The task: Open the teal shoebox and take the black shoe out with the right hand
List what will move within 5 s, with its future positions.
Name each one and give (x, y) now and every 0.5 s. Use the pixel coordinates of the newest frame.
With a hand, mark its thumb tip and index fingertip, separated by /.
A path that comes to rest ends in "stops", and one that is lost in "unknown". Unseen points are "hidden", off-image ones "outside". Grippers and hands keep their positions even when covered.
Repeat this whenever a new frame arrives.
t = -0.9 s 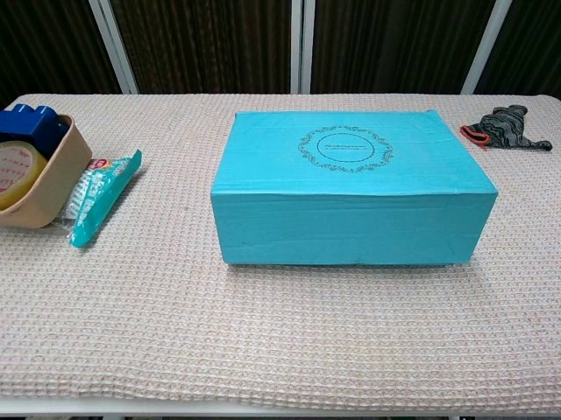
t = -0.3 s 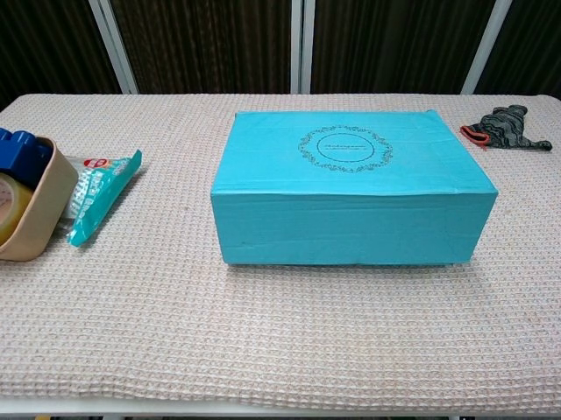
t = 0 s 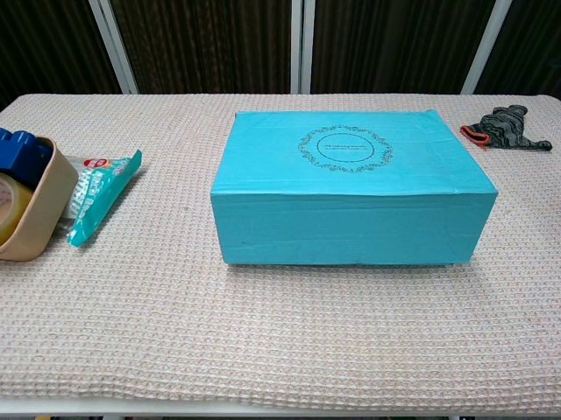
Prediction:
teal shoebox: (351, 186) (351, 186) (302, 187) (283, 183) (280, 159) (284, 169) (285, 176) (286, 178) (286, 178) (297, 168) (337, 132)
black shoe: hidden hidden hidden hidden (280, 172) (280, 165) (280, 168) (280, 171) (280, 172) (294, 155) (334, 100)
right robot hand: outside (494, 192)/(431, 105) (442, 188)/(370, 107) (439, 180)/(387, 103) (414, 80)/(401, 89) outside (373, 139)/(332, 67) (333, 177)/(277, 110) (294, 206)/(237, 153) (281, 177)/(243, 129) (312, 114)/(268, 77)

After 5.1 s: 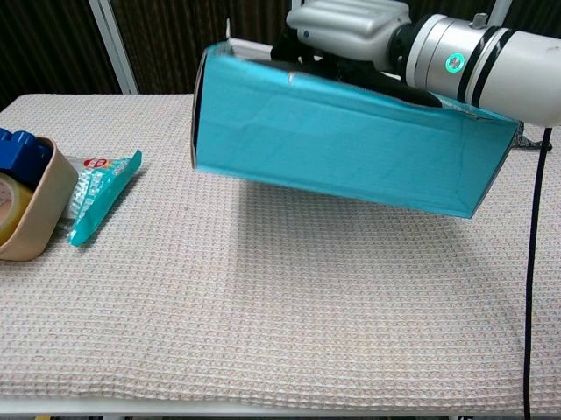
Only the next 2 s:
teal shoebox: (346, 124) (321, 191) (316, 191) stops
black shoe: (344, 87) (300, 172) (373, 100) (493, 92) (495, 148)
right robot hand: (320, 101)/(273, 66) (289, 191)/(246, 161) (368, 123)/(327, 75) (495, 114)/(459, 59) (501, 170)/(463, 115)

